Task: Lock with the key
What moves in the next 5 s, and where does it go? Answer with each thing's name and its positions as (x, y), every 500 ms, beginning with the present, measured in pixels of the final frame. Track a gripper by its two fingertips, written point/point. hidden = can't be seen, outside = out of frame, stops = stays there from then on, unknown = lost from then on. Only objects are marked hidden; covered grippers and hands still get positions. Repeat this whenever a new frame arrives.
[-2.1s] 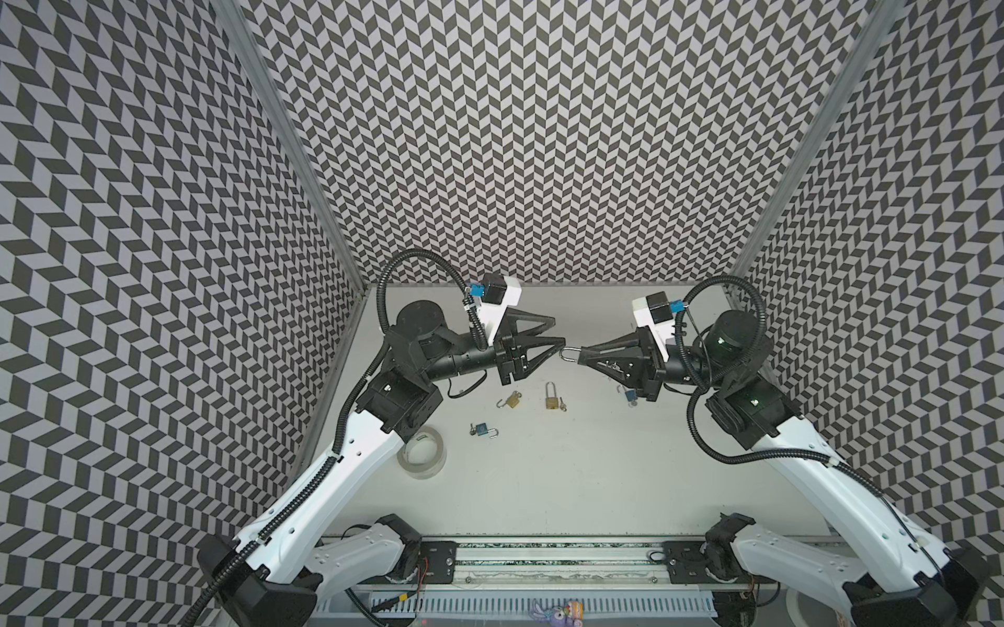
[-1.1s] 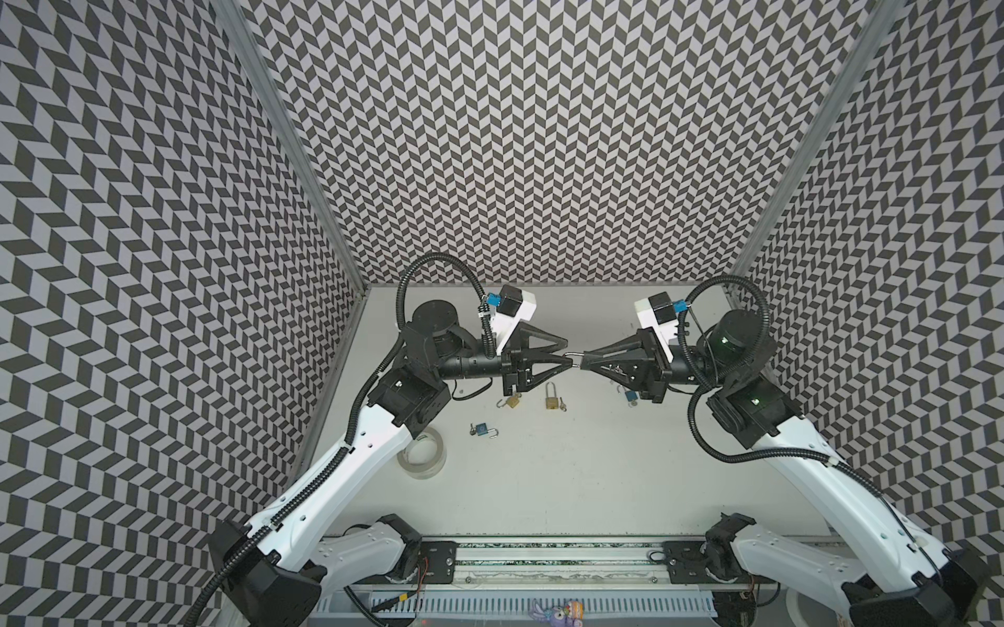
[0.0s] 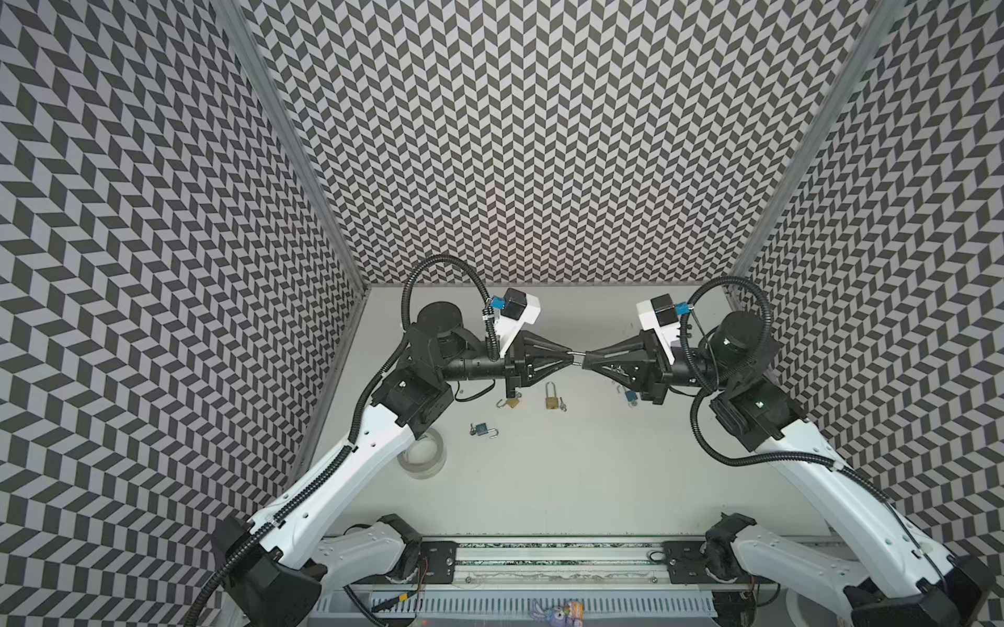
black padlock: (582, 359) (581, 360) (581, 360) (579, 360) (572, 359) (570, 360) (571, 361) (566, 355) (557, 342) (554, 338) (569, 363)
bunch of silver keys: hidden hidden hidden (600, 367) (594, 370) (592, 372) (593, 373) (597, 366) (603, 354) (608, 354) (606, 393)
left gripper: (574, 354)/(574, 361) (573, 355)/(573, 361) (572, 356)/(572, 362) (570, 357)/(570, 362) (563, 356)/(563, 361) (561, 356)/(561, 361) (561, 357)/(561, 362) (557, 350)/(557, 355) (550, 339)/(550, 343) (549, 335)/(548, 340) (566, 360)/(564, 365)
right gripper: (584, 354)/(582, 365) (587, 350)/(586, 367) (590, 346)/(591, 369) (593, 344)/(595, 370) (594, 348)/(597, 369) (593, 351)/(595, 367) (591, 355)/(590, 365) (596, 352)/(594, 359) (605, 344)/(604, 350) (612, 347)/(611, 352) (609, 386)/(609, 391)

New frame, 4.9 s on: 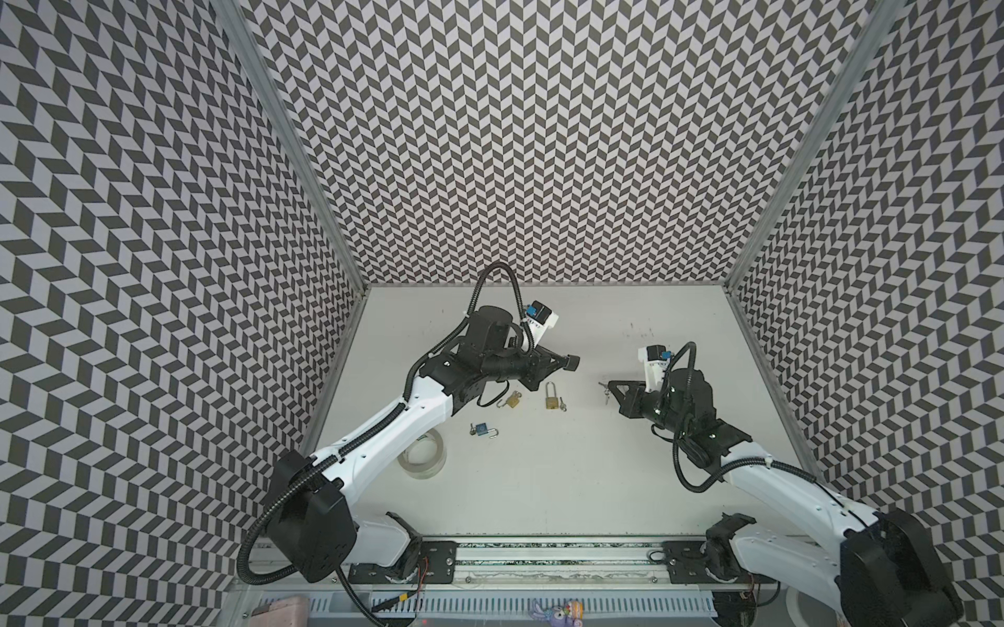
black padlock: (569, 362) (568, 367) (568, 368) (563, 371) (561, 373) (568, 378) (573, 382) (573, 382) (574, 370) (577, 378) (580, 386)
left gripper: (566, 359)/(565, 364) (565, 364)/(563, 368) (565, 365)/(563, 370) (560, 368)/(559, 373) (557, 370)/(556, 374) (562, 373)/(562, 378) (566, 379)/(566, 384) (566, 379)/(566, 384) (546, 342)/(562, 370) (550, 349)/(556, 378) (553, 356)/(550, 387)
right gripper: (609, 382)/(609, 387) (612, 400)/(612, 406) (607, 393)/(607, 406) (604, 383)/(605, 401) (595, 368)/(600, 391) (580, 353)/(582, 381) (571, 376)/(568, 389) (569, 379)/(568, 389) (574, 364)/(571, 373) (577, 373)/(574, 381) (579, 381)/(576, 390)

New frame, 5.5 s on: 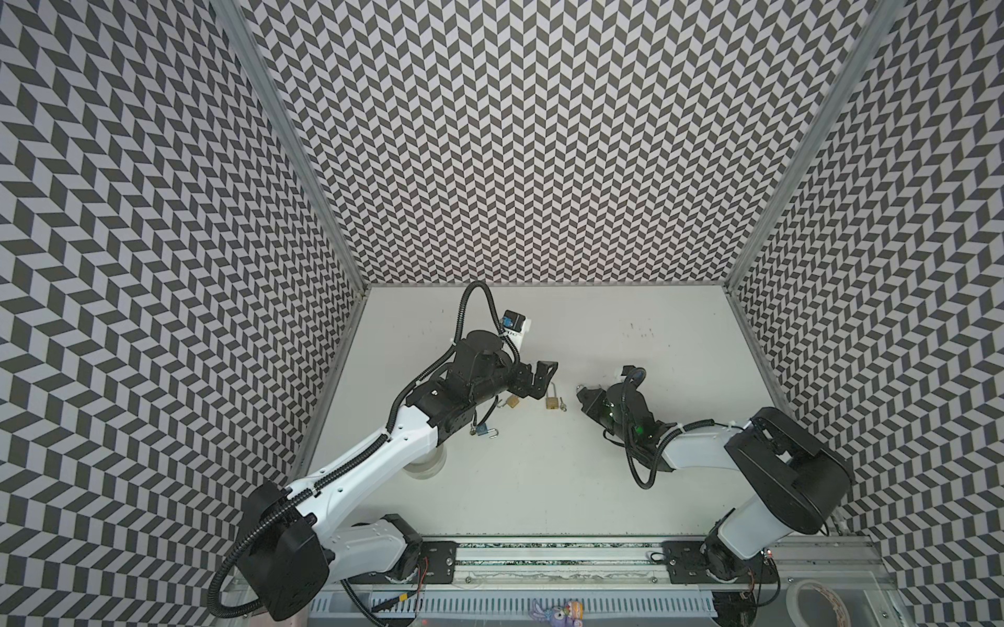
blue padlock: hidden hidden hidden hidden hidden hidden hidden hidden (600, 371) (574, 378) (574, 378)
left gripper: (557, 364)/(544, 395) (556, 365)/(543, 396) (555, 364)/(544, 395) (574, 365)/(561, 390) (589, 360)/(572, 384) (578, 355)/(561, 377) (571, 352)/(554, 373) (561, 346)/(544, 368) (548, 342)/(530, 366) (554, 359)/(533, 379) (565, 370)/(546, 386)
right gripper: (582, 390)/(579, 398) (583, 394)/(580, 404) (588, 396)/(584, 412) (612, 382)/(611, 404) (620, 375)/(618, 398) (620, 379)/(619, 402) (620, 382)/(620, 404) (615, 376)/(615, 392) (599, 369)/(597, 375) (576, 373)/(573, 381) (576, 373)/(573, 381)

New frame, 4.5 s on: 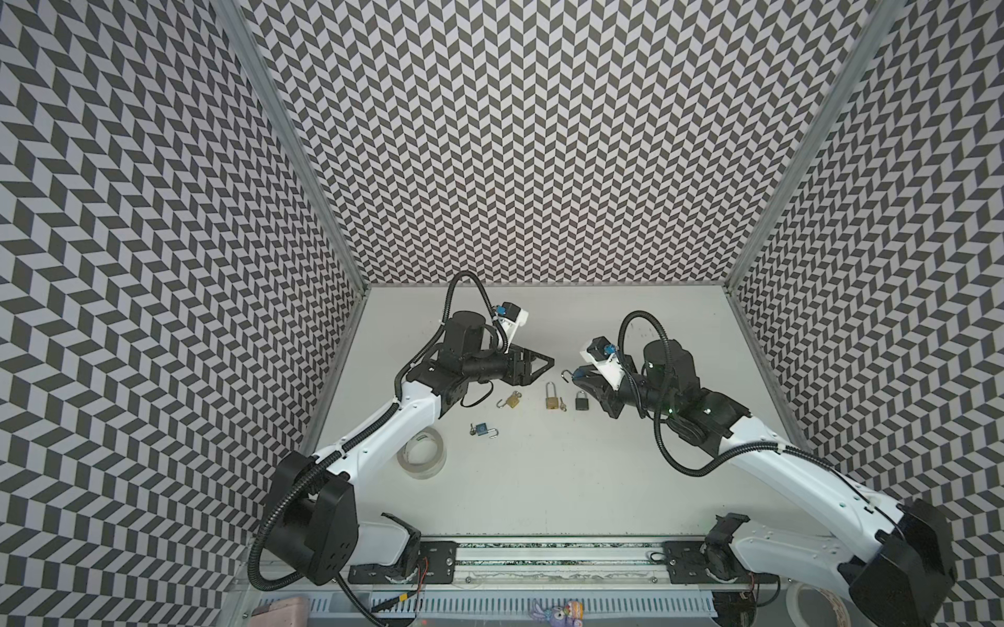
blue padlock: (574, 378) (574, 378) (574, 378) (574, 377) (571, 369) (569, 353) (577, 354) stops
left gripper: (554, 359)/(533, 379) (565, 370)/(546, 386) (569, 375)/(566, 379) (567, 371)/(565, 376) (562, 360)/(561, 365) (557, 345)/(557, 350) (563, 347)/(563, 352) (571, 352)/(571, 356) (573, 350)/(573, 354) (573, 344)/(573, 350) (572, 340)/(572, 346)
right gripper: (576, 373)/(573, 381) (576, 373)/(573, 381) (574, 373)/(571, 381) (580, 369)/(573, 381) (597, 357)/(581, 379) (605, 344)/(591, 369) (592, 344)/(587, 370) stops

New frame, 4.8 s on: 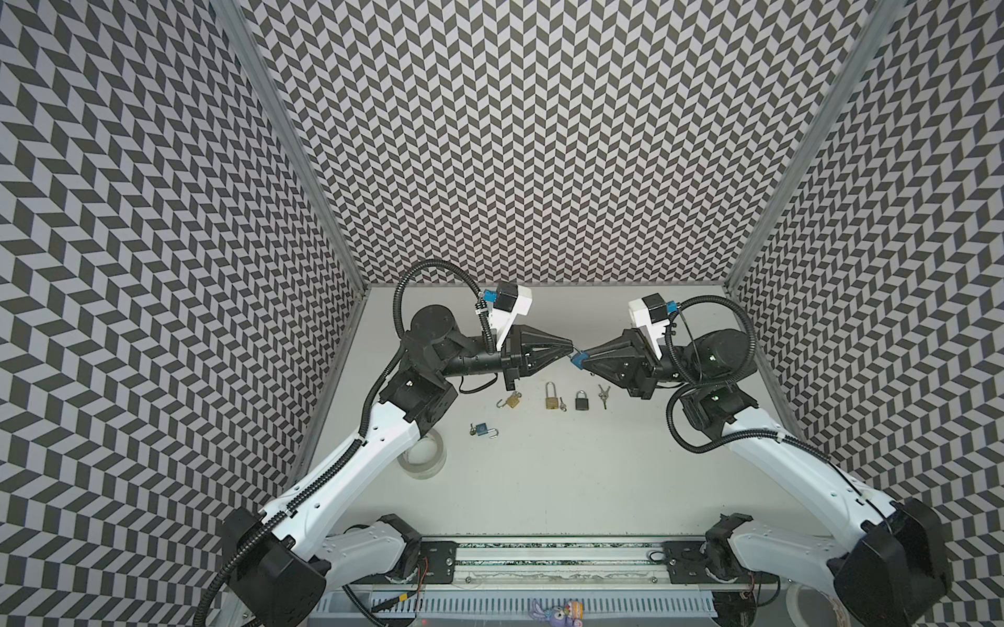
left gripper: (573, 343)/(573, 350) (570, 334)/(570, 340) (571, 331)/(571, 337) (571, 331)/(571, 337) (572, 332)/(572, 338) (568, 328)/(572, 341) (562, 323)/(571, 344) (561, 326)/(572, 351) (568, 336)/(576, 360) (577, 348)/(580, 362) (580, 354)/(580, 361)

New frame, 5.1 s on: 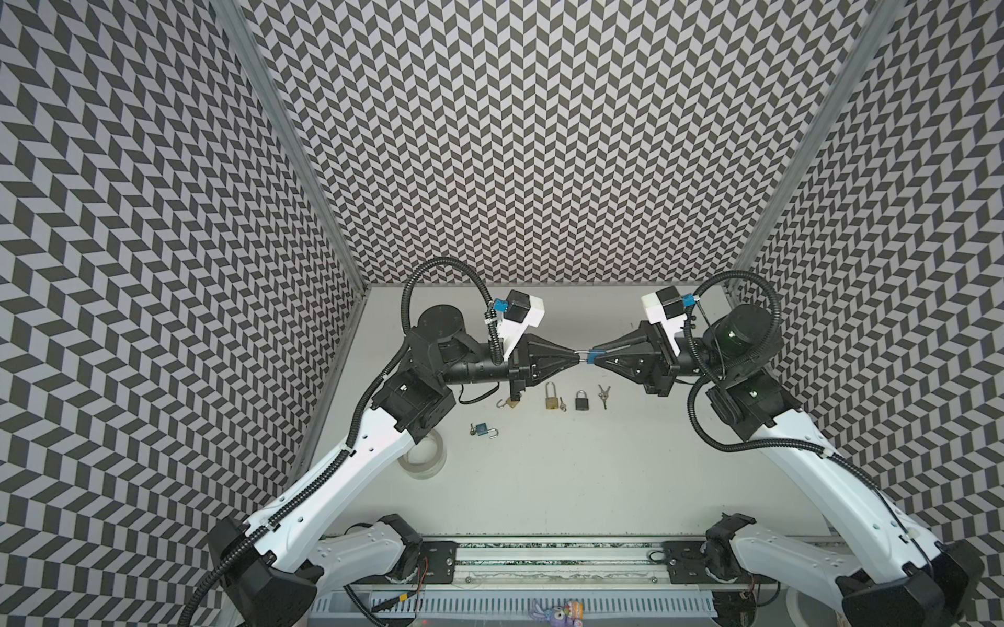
blue padlock: (590, 357) (597, 357) (579, 352) (569, 351) (570, 352) (571, 354) (565, 349) (555, 341) (562, 341) (591, 373) (600, 386)
small silver key: hidden hidden (591, 356) (585, 354) (586, 357) (588, 357) (588, 356) (587, 354) (618, 349) (647, 379) (649, 394)
left gripper: (580, 354)/(580, 361) (591, 354)/(591, 361) (571, 347)/(571, 354) (561, 346)/(561, 353) (563, 348)/(563, 354) (563, 348)/(563, 354) (557, 344)/(557, 350) (547, 338)/(547, 343) (555, 338)/(554, 343) (586, 369)/(585, 373) (597, 381)/(594, 386)
right gripper: (591, 351)/(590, 362) (596, 352)/(595, 365) (599, 343)/(600, 368) (595, 342)/(599, 367) (588, 344)/(592, 364) (586, 350)/(587, 360) (587, 352)/(587, 358) (591, 351)/(589, 358) (620, 347)/(619, 353) (649, 378)/(647, 383) (652, 391)/(650, 396)

